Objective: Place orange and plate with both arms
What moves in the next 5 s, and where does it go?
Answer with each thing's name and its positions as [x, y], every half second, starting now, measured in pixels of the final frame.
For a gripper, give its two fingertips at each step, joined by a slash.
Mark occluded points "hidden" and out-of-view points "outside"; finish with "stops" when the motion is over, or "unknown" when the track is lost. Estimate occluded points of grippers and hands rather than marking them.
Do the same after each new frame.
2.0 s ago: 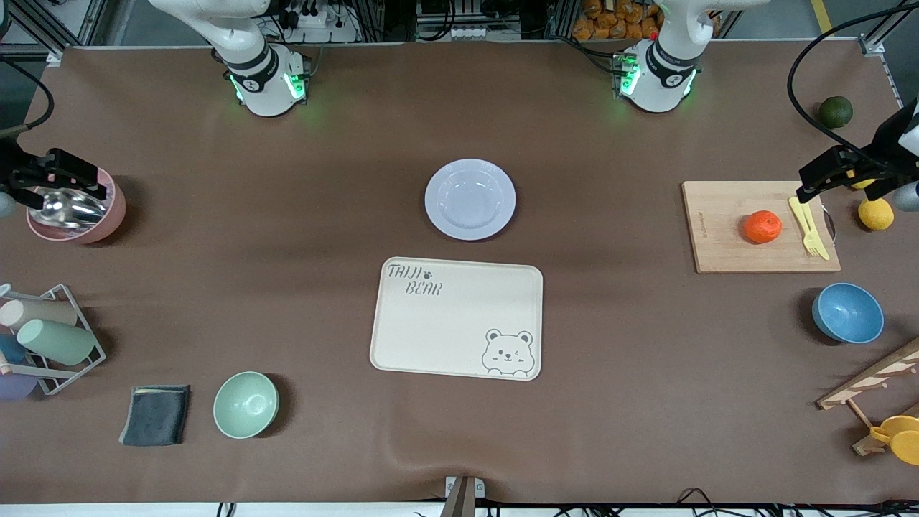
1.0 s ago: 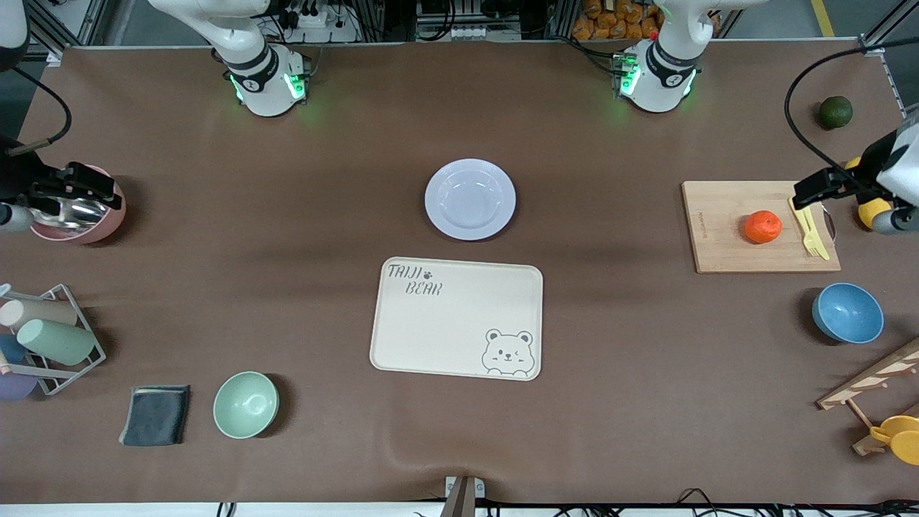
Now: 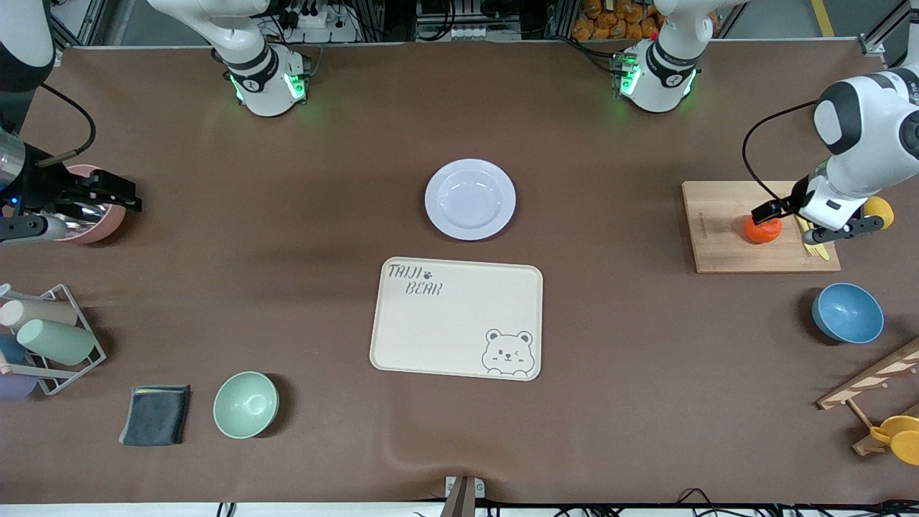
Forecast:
orange: [762, 227] [762, 227] [762, 227] [762, 227] [762, 229] [760, 236] [726, 251] [646, 250] hidden hidden hidden
robot's left gripper: [757, 222]/[796, 212] [754, 223]/[793, 213] [748, 229]/[784, 220] [746, 229]/[782, 221] [742, 230]/[776, 222] [749, 236]/[777, 231] [720, 255]/[754, 251] [600, 242]/[632, 233] [512, 220]/[542, 209] [461, 197]/[489, 186] [458, 193]/[483, 183]
robot's right gripper: [84, 213]/[138, 206] [86, 213]/[140, 206] [91, 213]/[144, 206] [95, 216]/[148, 208] [124, 227]/[172, 220] [157, 231]/[193, 227] [194, 232]/[223, 229] [221, 235]/[245, 235] [232, 238]/[255, 239] [265, 243]/[282, 245] [287, 243]/[302, 243]

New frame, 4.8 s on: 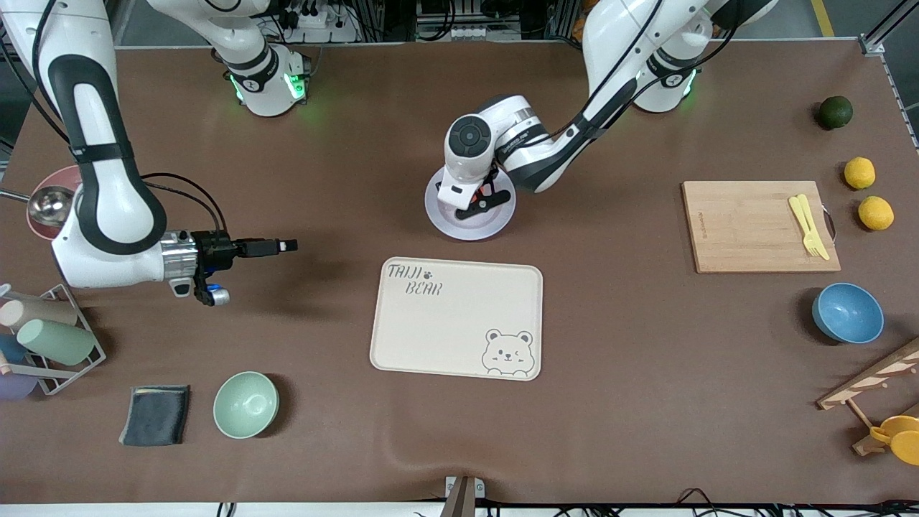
orange: hidden hidden hidden [472, 192] [472, 192] [472, 192] [472, 192] [473, 194] [474, 202] [475, 211] [473, 224]
robot's left gripper: [453, 192]/[478, 182] [459, 195]/[484, 184] [459, 206]/[491, 190] [502, 225]/[539, 206] [632, 280]/[680, 265] [714, 286]/[767, 274] [732, 266]/[787, 253] [750, 246]/[807, 234] [787, 229]/[845, 222] [776, 224]/[834, 217] [773, 223]/[831, 217]
robot's right gripper: [280, 243]/[297, 244] [299, 242]/[313, 240] [321, 242]/[333, 237] [355, 239]/[364, 232] [387, 229]/[398, 221] [406, 224]/[416, 216] [420, 217]/[431, 209] [430, 210]/[440, 203] [441, 206]/[447, 201] [446, 204]/[447, 204] [450, 204]/[451, 204]

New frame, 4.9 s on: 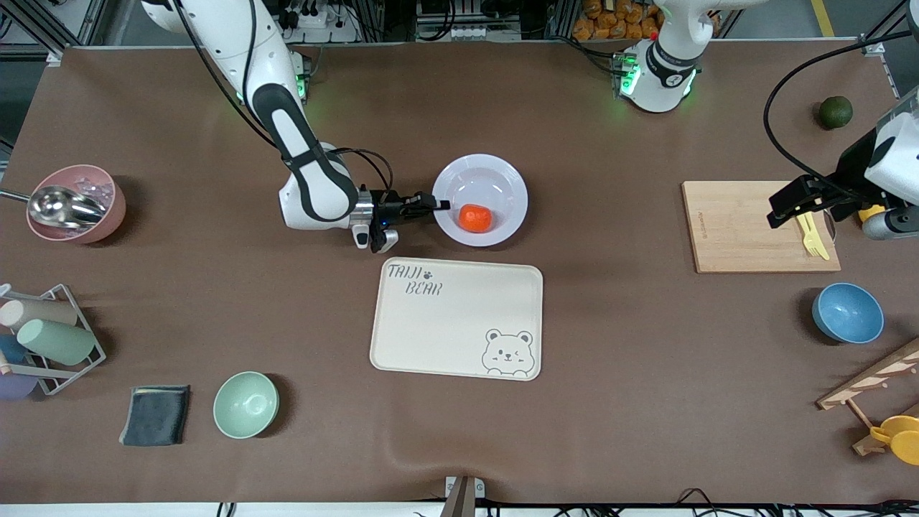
orange: [475, 218] [465, 250] [456, 281] [450, 311] [447, 331] [450, 329] [459, 315] stops
pale lavender plate: [480, 200] [473, 230] [466, 261] [461, 292] [457, 312] [456, 313] [453, 312] [445, 312] stops
robot's left gripper: [773, 223]/[831, 216] [780, 223]/[838, 216] [781, 216]/[841, 209] [779, 216]/[838, 209] [777, 216]/[836, 209] [777, 216]/[836, 209] [766, 214]/[826, 209] [763, 211]/[823, 206] [752, 206]/[812, 202] stops
robot's right gripper: [449, 205]/[450, 204] [445, 221]/[446, 220] [433, 258]/[434, 257] [430, 295]/[431, 295] [427, 305]/[428, 305] [426, 306]/[427, 306] [423, 306]/[428, 307] [413, 309]/[418, 310] [410, 307]/[419, 308] [397, 306]/[407, 309] [373, 299]/[386, 305]

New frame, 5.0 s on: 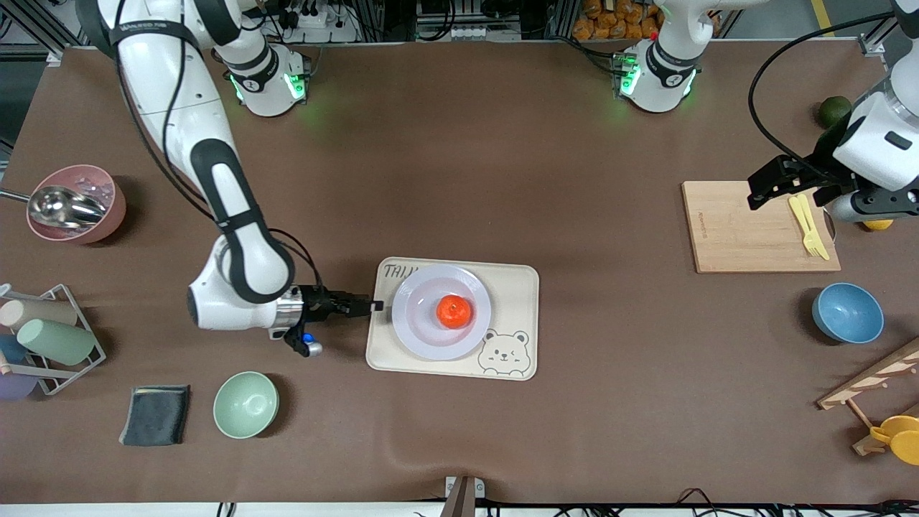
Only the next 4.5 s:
robot's left gripper: [753, 205]/[813, 201] [754, 201]/[814, 197] [755, 200]/[815, 196] [756, 199]/[817, 195] [758, 190]/[819, 186] [759, 189]/[820, 185] [762, 190]/[823, 185] [765, 187]/[827, 182] [766, 187]/[827, 182] [770, 179]/[832, 175]
robot's right gripper: [367, 299]/[381, 305] [301, 292]/[329, 299] [224, 286]/[261, 289] [170, 288]/[212, 286] [93, 281]/[139, 273] [58, 237]/[109, 225] [52, 196]/[107, 189] [63, 191]/[120, 184] [66, 202]/[124, 197] [60, 202]/[119, 197]

